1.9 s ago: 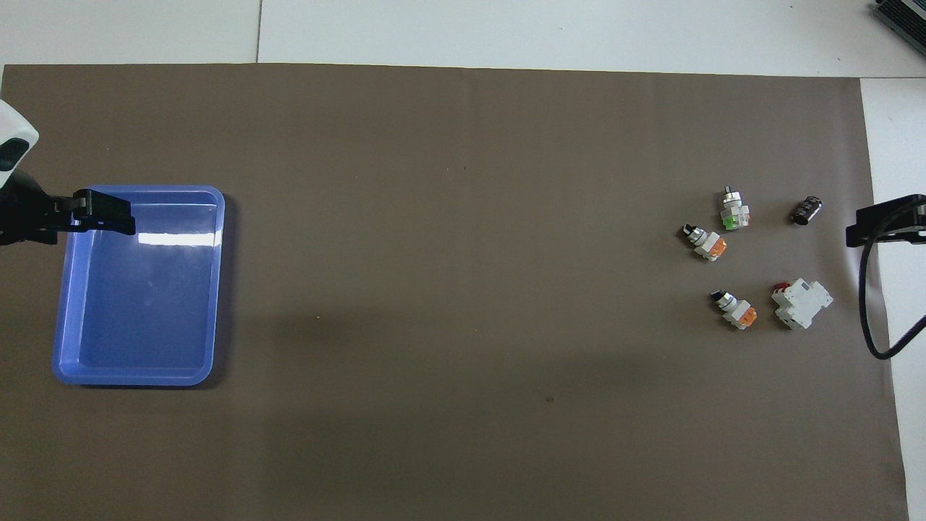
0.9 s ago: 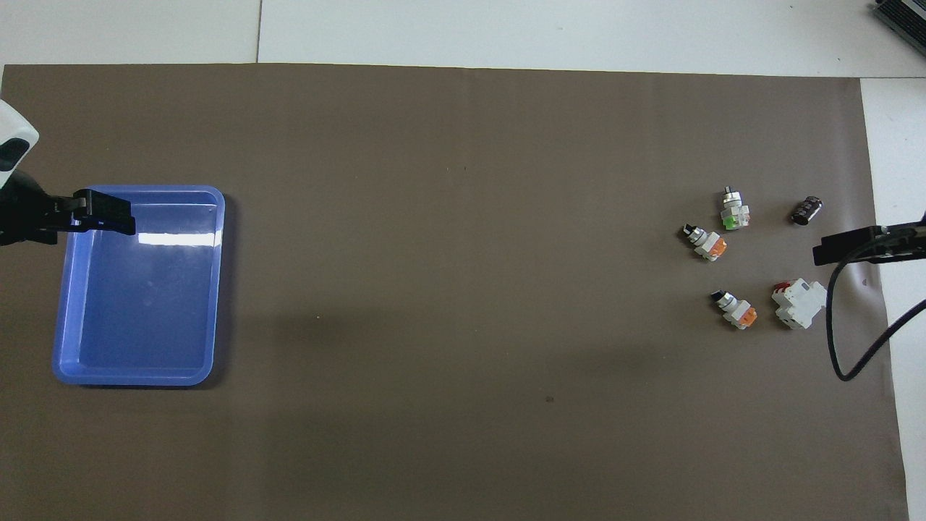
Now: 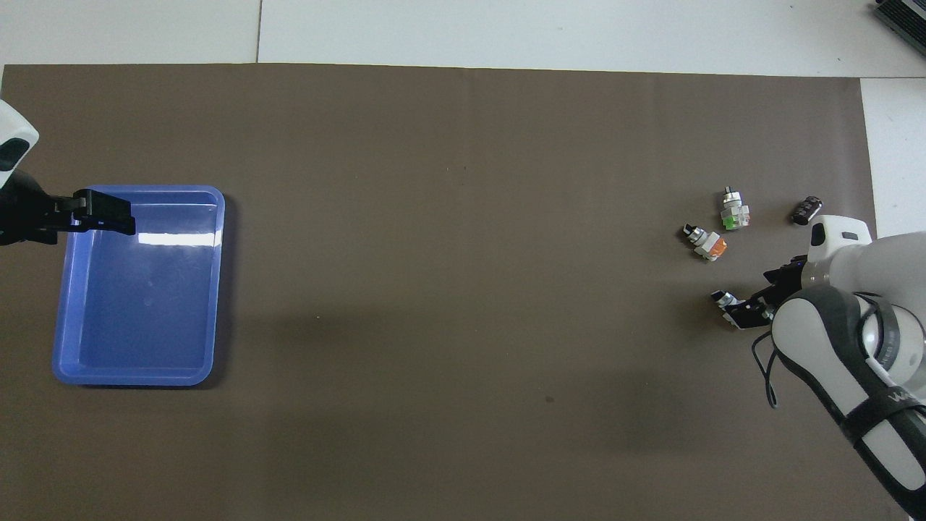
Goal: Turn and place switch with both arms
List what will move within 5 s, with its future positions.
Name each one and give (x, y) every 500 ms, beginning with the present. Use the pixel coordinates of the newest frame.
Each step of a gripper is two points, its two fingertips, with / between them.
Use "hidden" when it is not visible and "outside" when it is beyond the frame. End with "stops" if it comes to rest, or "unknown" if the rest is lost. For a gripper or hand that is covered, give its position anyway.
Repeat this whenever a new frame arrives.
white and orange rotary switch with black knob: (735, 310) (735, 310) (735, 308) (733, 303) (698, 252) (565, 249) (427, 285) (393, 290) stops
robot's left gripper: (128, 226)/(55, 236) (128, 226)/(55, 236) (128, 226)/(55, 236) (128, 226)/(55, 236) (128, 226)/(55, 236) (128, 226)/(55, 236) (136, 219)/(63, 227) (198, 221)/(146, 235) (281, 230)/(258, 241) (327, 239)/(314, 248) (335, 258)/(325, 270)
robot's right gripper: (764, 278)/(729, 310) (750, 287)/(720, 320) (746, 299)/(726, 322) (737, 301)/(725, 317) (711, 246)/(701, 267) (575, 240)/(567, 267) (441, 274)/(430, 303) (410, 278)/(398, 306) stops

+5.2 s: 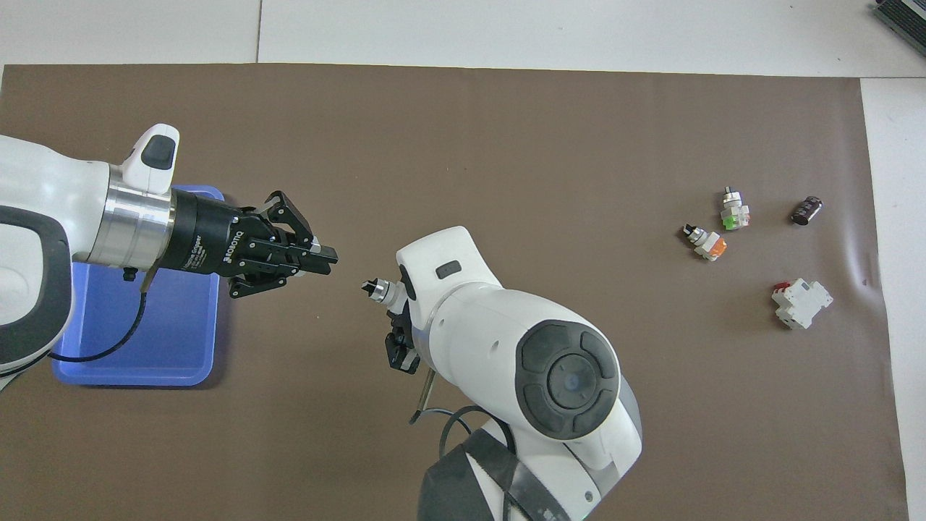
robot's left gripper: (333, 255)/(326, 266) (339, 243)/(335, 255) (340, 243)/(336, 258) (343, 262)/(340, 279) (313, 275)/(306, 302) (347, 290)/(340, 321) (335, 268)/(332, 295) (334, 251)/(333, 276) (354, 258)/(352, 282) (363, 272)/(362, 289) (363, 275)/(362, 286)

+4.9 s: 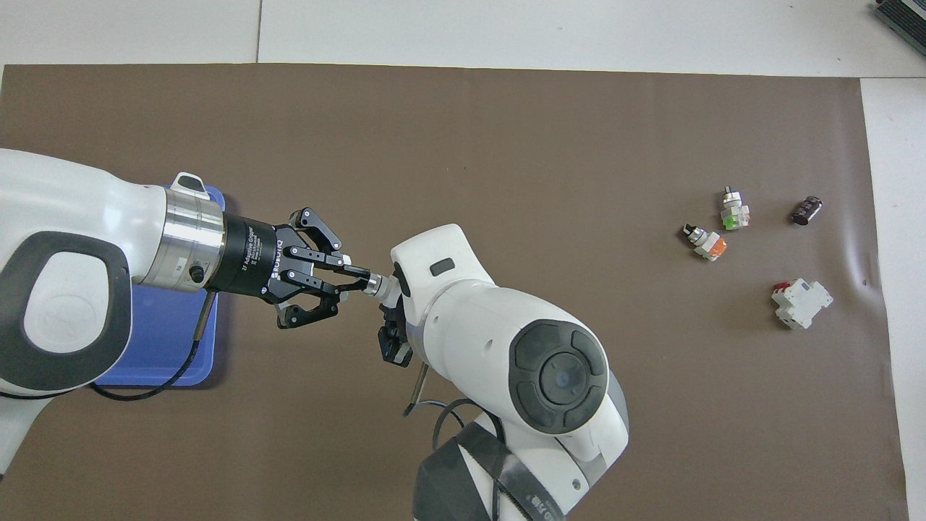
white and orange rotary switch with black knob: (383, 288) (383, 288) (384, 287) (395, 282) (395, 282) (395, 282) (398, 288) (403, 295) (379, 291) (298, 274) (201, 253)
robot's left gripper: (363, 275)/(362, 286) (363, 276)/(362, 287) (364, 275)/(361, 286) (375, 271)/(370, 277) (375, 273)/(370, 277) (375, 274)/(370, 278) (375, 276)/(370, 279) (390, 292)/(385, 295) (368, 284)/(362, 287) (272, 251)/(267, 253) (174, 239)/(167, 241)
robot's right gripper: (397, 277)/(386, 305) (398, 277)/(386, 305) (398, 276)/(387, 304) (408, 271)/(396, 298) (408, 271)/(397, 299) (408, 272)/(397, 299) (408, 273)/(397, 301) (403, 257)/(376, 320) (443, 240)/(412, 303) (579, 208)/(535, 264) (728, 178)/(669, 213)

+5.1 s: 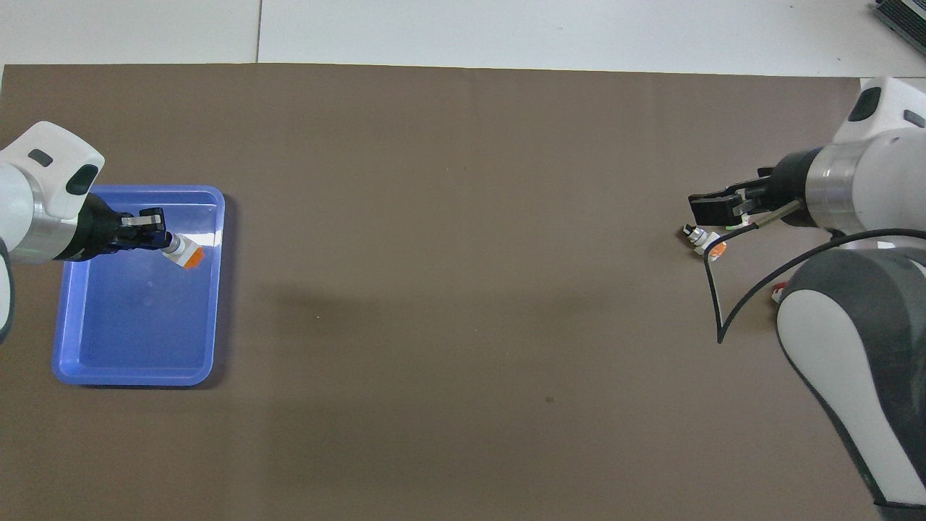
white and orange rotary switch with black knob: (179, 249) (149, 250) (128, 266) (130, 279) (120, 285) (102, 290) (94, 295) stops
robot's left gripper: (165, 240)/(157, 242) (127, 241)/(120, 243) (121, 265)/(114, 266) (115, 277)/(109, 278) (91, 284)/(85, 284) (84, 288)/(77, 288) (77, 292)/(70, 293) (88, 291)/(57, 294) (79, 254)/(37, 255) (99, 211)/(46, 207) (118, 211)/(42, 206)
robot's right gripper: (757, 176)/(693, 202) (837, 200)/(760, 196) outside/(862, 225) (905, 247)/(824, 238) stops

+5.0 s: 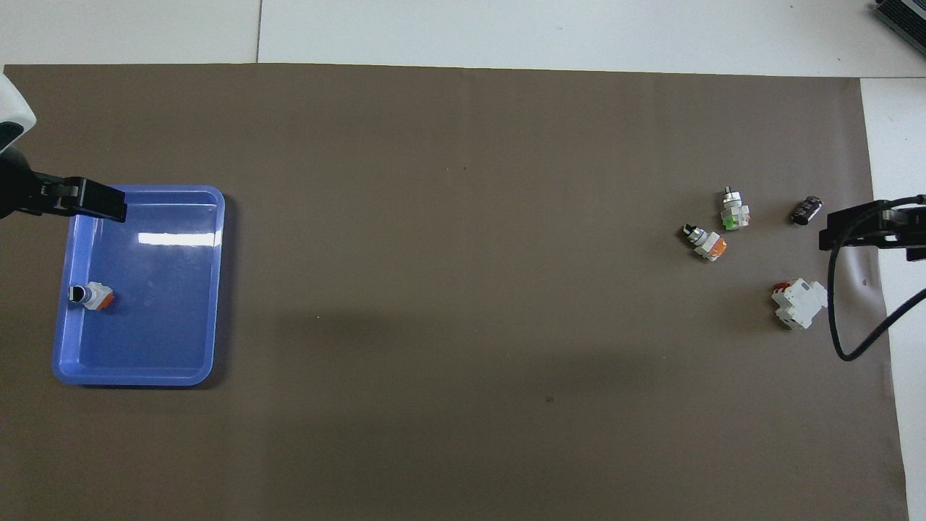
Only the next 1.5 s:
robot's left gripper: (119, 214)/(41, 208) (141, 228)/(54, 223) (103, 221)/(18, 226) (99, 219)/(13, 225)

